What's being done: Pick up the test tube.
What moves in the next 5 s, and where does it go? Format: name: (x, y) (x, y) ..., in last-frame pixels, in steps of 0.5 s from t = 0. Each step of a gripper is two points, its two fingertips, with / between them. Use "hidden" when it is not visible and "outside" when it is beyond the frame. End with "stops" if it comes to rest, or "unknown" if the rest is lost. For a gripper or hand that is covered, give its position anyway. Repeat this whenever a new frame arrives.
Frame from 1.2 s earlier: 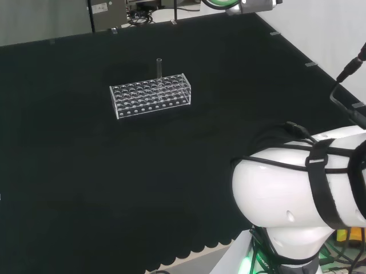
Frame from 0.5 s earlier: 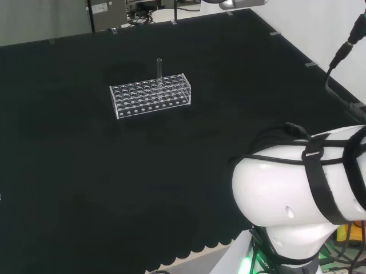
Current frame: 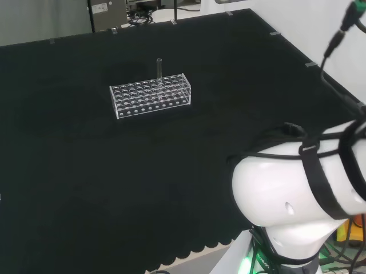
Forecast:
robot gripper: outside (160, 16)/(157, 9) (147, 21)/(145, 13) (148, 31)/(146, 22) (149, 43)/(148, 33) (152, 56)/(151, 45) (156, 67)/(154, 55) (157, 73)/(155, 61) (155, 75)/(154, 65) (154, 79)/(154, 70) (155, 80)/(155, 73)

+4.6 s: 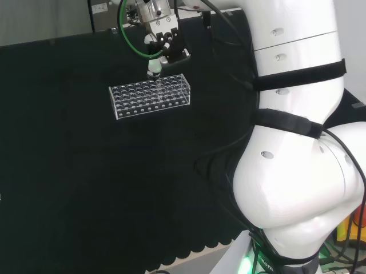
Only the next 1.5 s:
clear glass test tube: (158, 81) (158, 81) (156, 78) (156, 69)
robot gripper: (153, 80)/(154, 71) (155, 80)/(156, 73) (154, 76)/(156, 70) (153, 67)/(155, 62)

